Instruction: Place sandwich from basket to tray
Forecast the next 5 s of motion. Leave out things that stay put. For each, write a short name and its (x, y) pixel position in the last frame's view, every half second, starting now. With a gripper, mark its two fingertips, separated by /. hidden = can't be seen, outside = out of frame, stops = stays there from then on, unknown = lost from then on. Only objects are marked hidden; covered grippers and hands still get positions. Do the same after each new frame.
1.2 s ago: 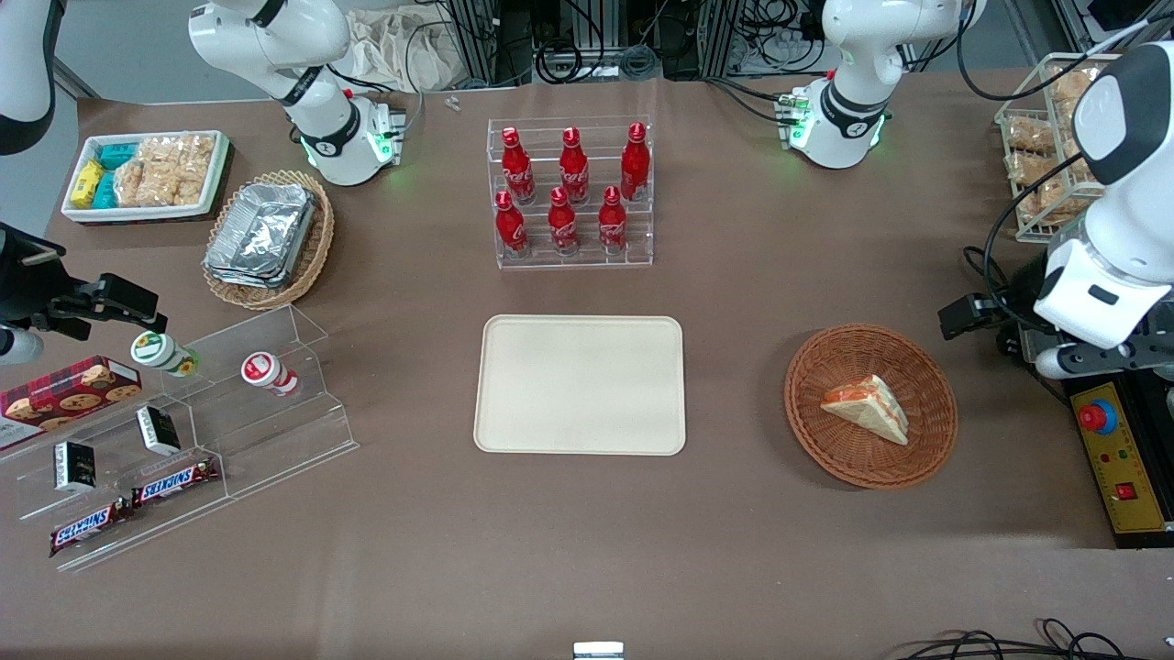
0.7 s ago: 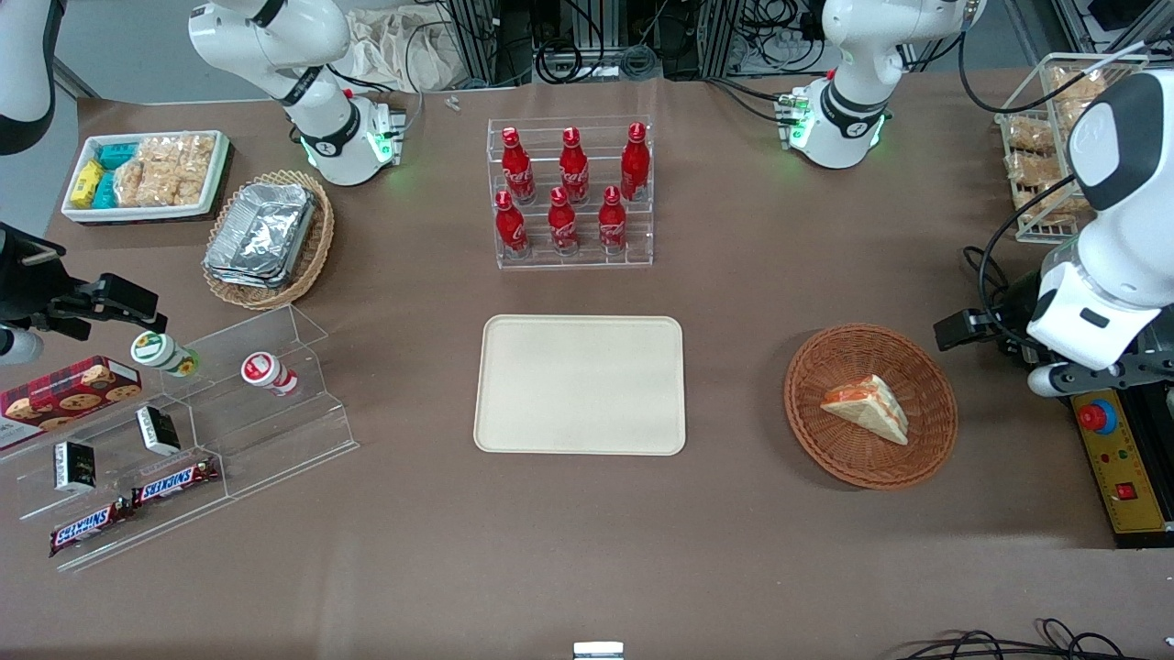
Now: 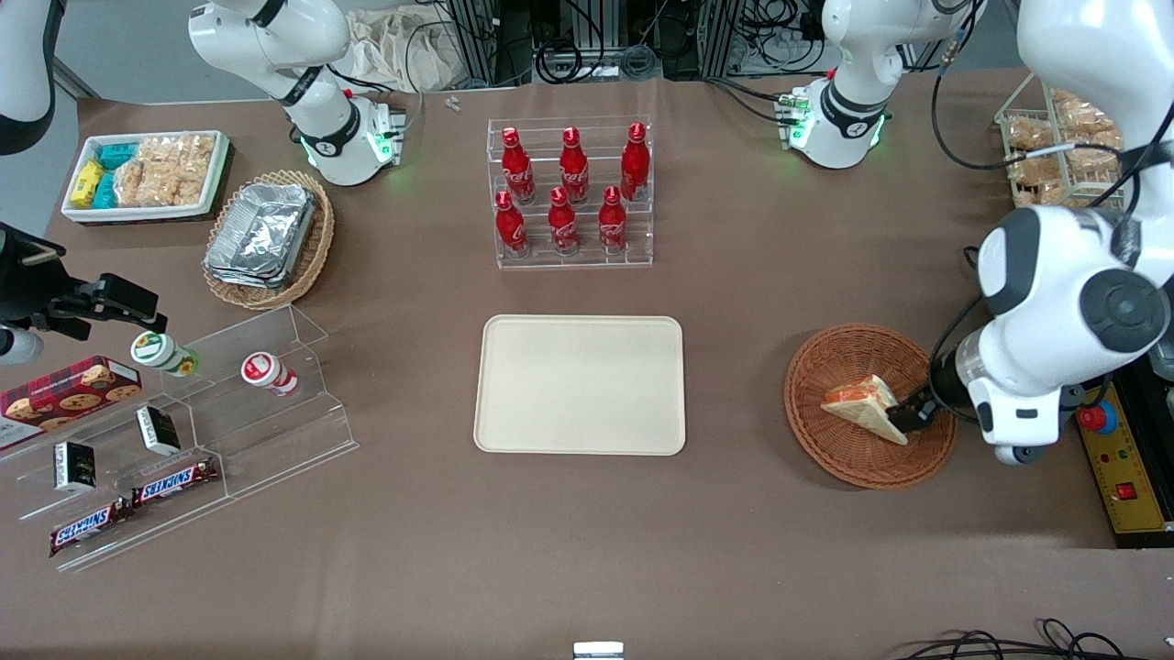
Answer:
triangular sandwich: (869, 407) (869, 407) (869, 407) (869, 407) (869, 407) (869, 407) (873, 414) (882, 417) (896, 389) (805, 365) (717, 363)
gripper: (902, 424)/(938, 381) (890, 442)/(917, 395) (876, 436)/(900, 391) (874, 429)/(898, 384) (869, 425)/(893, 382) (863, 429)/(885, 387) (866, 423)/(876, 402) (883, 428)/(889, 412) (914, 392)/(921, 381) (802, 354)/(815, 348) (676, 364)/(689, 362)

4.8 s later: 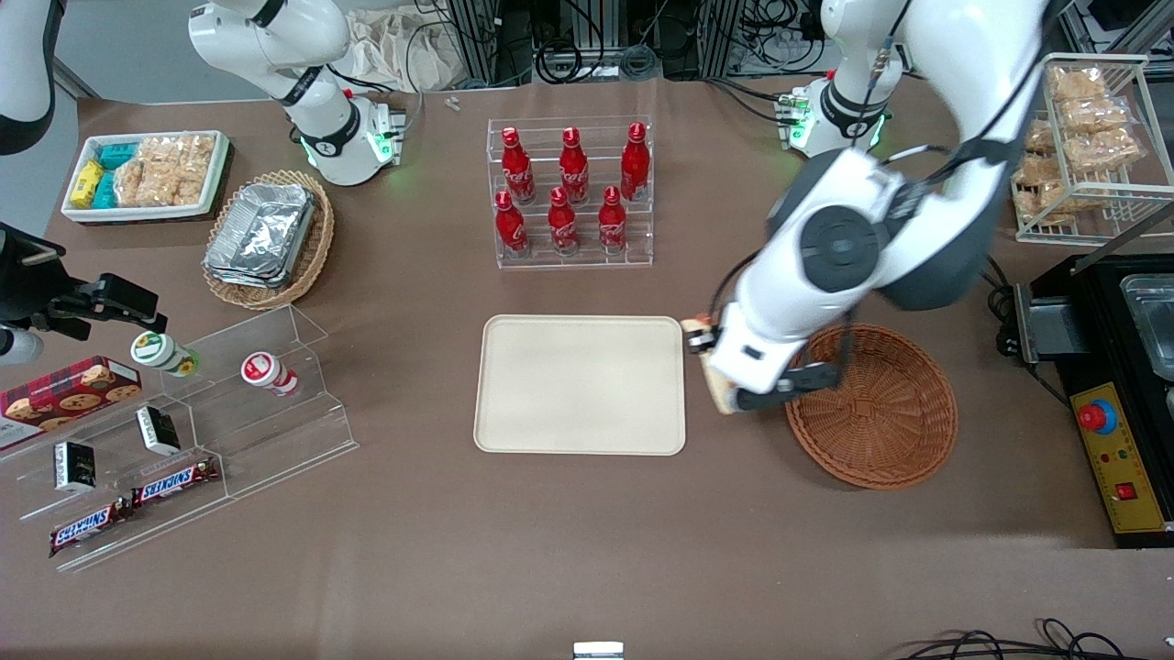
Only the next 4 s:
triangular sandwich: (717, 363) hidden hidden hidden hidden (658, 372) stops
gripper: (716, 357)/(728, 353) (667, 365)/(678, 364) (652, 362)/(663, 362) (653, 366)/(666, 366) (636, 369)/(682, 369) (683, 390)/(739, 384) (758, 378)/(818, 361) (840, 347)/(902, 326) (897, 309)/(962, 296)

